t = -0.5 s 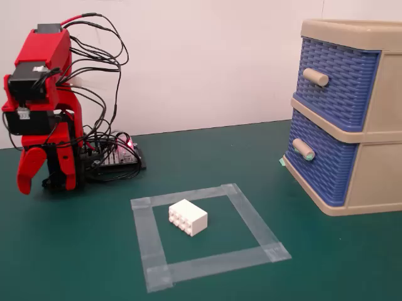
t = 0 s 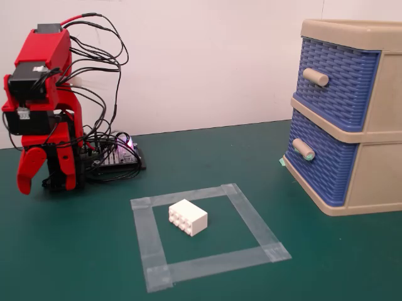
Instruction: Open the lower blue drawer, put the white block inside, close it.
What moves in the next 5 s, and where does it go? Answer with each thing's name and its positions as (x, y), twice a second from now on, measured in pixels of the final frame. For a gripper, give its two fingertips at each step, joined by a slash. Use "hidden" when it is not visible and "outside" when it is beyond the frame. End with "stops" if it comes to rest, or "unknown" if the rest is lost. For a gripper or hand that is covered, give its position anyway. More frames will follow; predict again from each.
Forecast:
blue drawer with green-tipped handle: (347, 154) (347, 154) (347, 154) (347, 154) (347, 154) (347, 154) (329, 155) (298, 156) stops
red gripper: (25, 192)/(70, 187) (96, 179)/(129, 163) (168, 166)/(188, 139) (239, 152)/(247, 115) (285, 172)/(289, 138) (303, 167)/(306, 142) (285, 165)/(289, 144) (244, 163)/(251, 143) (214, 181)/(230, 161) (185, 199)/(209, 179) (177, 213)/(202, 194)

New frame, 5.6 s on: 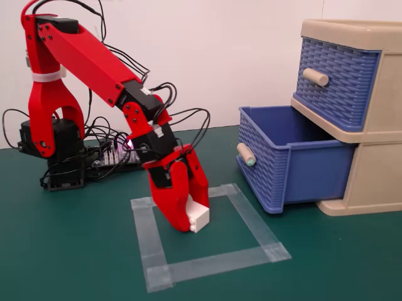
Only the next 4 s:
white block: (190, 214) (214, 142) (269, 84) hidden hidden hidden hidden hidden hidden
blue drawer with green-tipped handle: (297, 157) (297, 157) (297, 157) (306, 156) (325, 155) (345, 154) stops
red gripper: (185, 229)/(205, 210) (205, 158)/(228, 134) (264, 105)/(284, 78) (265, 118)/(289, 91) (271, 137)/(296, 114) (278, 156)/(304, 137) (184, 155)/(215, 141) (33, 198)/(46, 188) (26, 194)/(70, 189)

